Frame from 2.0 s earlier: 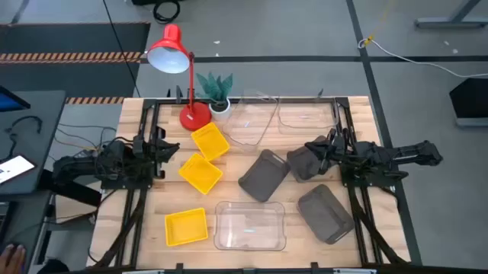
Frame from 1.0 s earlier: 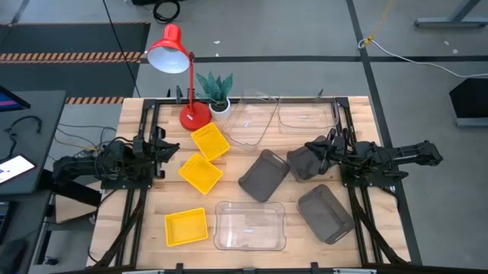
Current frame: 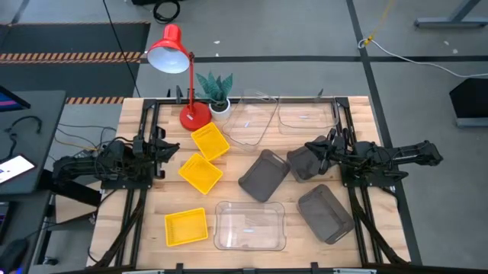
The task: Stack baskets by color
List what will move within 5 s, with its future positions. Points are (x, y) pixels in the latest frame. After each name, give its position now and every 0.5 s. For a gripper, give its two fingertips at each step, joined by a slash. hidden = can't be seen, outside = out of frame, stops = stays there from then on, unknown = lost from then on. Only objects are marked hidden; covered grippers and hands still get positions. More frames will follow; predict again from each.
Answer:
robot's left gripper: (179, 145)/(179, 146) (179, 145)/(179, 146) (179, 145)/(179, 146) (179, 145)/(179, 146) (179, 145)/(179, 146) (179, 145)/(179, 146) (179, 145)/(179, 146) (179, 145)/(179, 146) (174, 142)/(173, 144) (172, 141)/(172, 143) (177, 125)/(177, 125)
robot's right gripper: (304, 143)/(304, 143) (304, 143)/(304, 143) (304, 143)/(304, 143) (304, 143)/(304, 143) (304, 143)/(304, 143) (304, 143)/(304, 143) (304, 143)/(304, 143) (305, 141)/(305, 141) (321, 126)/(322, 126) (324, 125)/(324, 125) (301, 134)/(301, 134)

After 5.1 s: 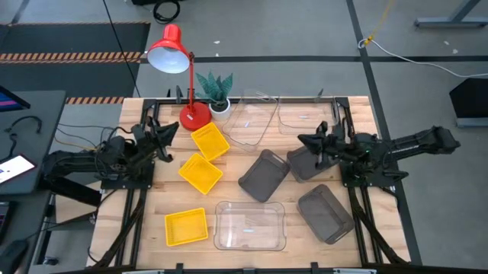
robot's left gripper: (179, 124)/(179, 124) (184, 114)/(185, 115) (185, 111)/(185, 112) (185, 110)/(186, 111) (186, 110)/(186, 110) (184, 108)/(185, 108) (179, 101)/(180, 101) (179, 101)/(180, 101) (190, 114)/(191, 114) (202, 146)/(202, 146) (199, 157)/(199, 158)
robot's right gripper: (297, 135)/(297, 135) (293, 145)/(293, 143) (294, 154)/(294, 149) (288, 166)/(289, 160) (300, 175)/(302, 169) (321, 188)/(325, 180) (327, 195)/(332, 188) (328, 204)/(331, 196) (318, 209)/(320, 200) (325, 216)/(326, 207) (322, 227)/(324, 218)

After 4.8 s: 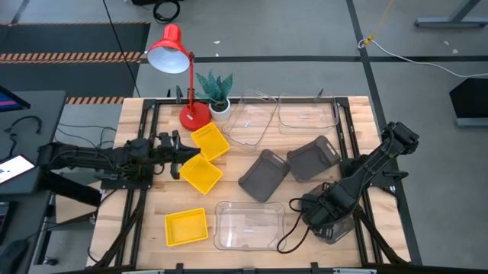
gray plastic basket: (326, 214) (326, 214) (326, 214) (326, 214) (326, 214) (326, 214) (326, 215) (323, 216) (316, 212) (314, 204) (308, 179)
robot's left gripper: (200, 151)/(200, 151) (199, 166)/(199, 166) (198, 170)/(198, 170) (199, 160)/(199, 160) (199, 161)/(199, 162) (199, 160)/(199, 161) (199, 159)/(199, 160) stops
robot's right gripper: (322, 222)/(324, 213) (322, 230)/(324, 222) (316, 229)/(318, 220) (327, 225)/(327, 216) (338, 236)/(335, 226) (345, 240)/(342, 231) (342, 239)/(341, 238) (331, 242)/(331, 242) (321, 235)/(321, 235) (319, 226)/(319, 226) (299, 198)/(299, 197)

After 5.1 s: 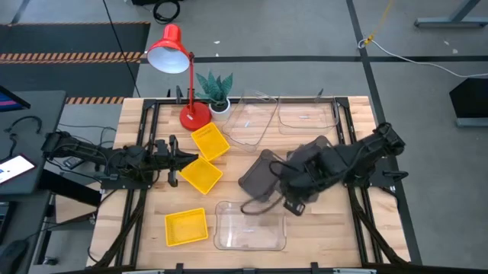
gray plastic basket: (307, 174) (310, 161) (314, 158) (316, 158) (315, 157) (316, 157) (320, 156) (324, 152) stops
gray plastic basket: (313, 158) (313, 158) (313, 158) (313, 158) (313, 158) (315, 159) (320, 157) (324, 154) stops
robot's right gripper: (296, 193)/(296, 192) (289, 173)/(289, 173) (300, 166)/(300, 166) (303, 167)/(303, 167) (303, 162)/(303, 162) (304, 163)/(305, 162) (306, 164)/(311, 161) (310, 161)/(316, 158) (306, 164)/(311, 160) (307, 166)/(313, 159) (287, 156)/(295, 150)

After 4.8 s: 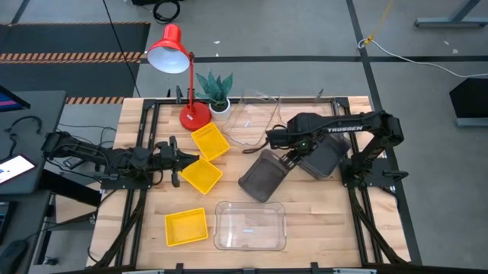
robot's right gripper: (298, 160)/(306, 154) (263, 158)/(270, 154) (246, 174)/(250, 170) (241, 181)/(245, 177) (238, 185)/(242, 180) (243, 183)/(247, 178) (240, 190)/(244, 185) (240, 194)/(244, 188) (244, 195)/(248, 189) (247, 192)/(249, 190) (248, 192)/(248, 192)

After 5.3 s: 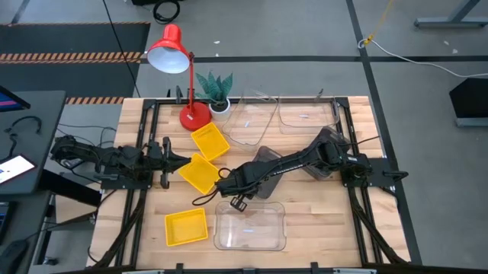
gray plastic basket: (264, 172) (266, 173) (267, 171) (268, 168) (269, 164) (273, 156) (279, 155) (296, 151) (316, 146) (323, 146) (324, 148)
robot's right gripper: (249, 193)/(249, 192) (252, 193)/(252, 193) (252, 189)/(252, 189) (253, 186)/(253, 186) (254, 183)/(254, 183) (257, 173)/(257, 173) (262, 173)/(262, 173) (291, 162)/(292, 162) (308, 163)/(308, 163) (316, 160)/(316, 160) (314, 160)/(314, 160)

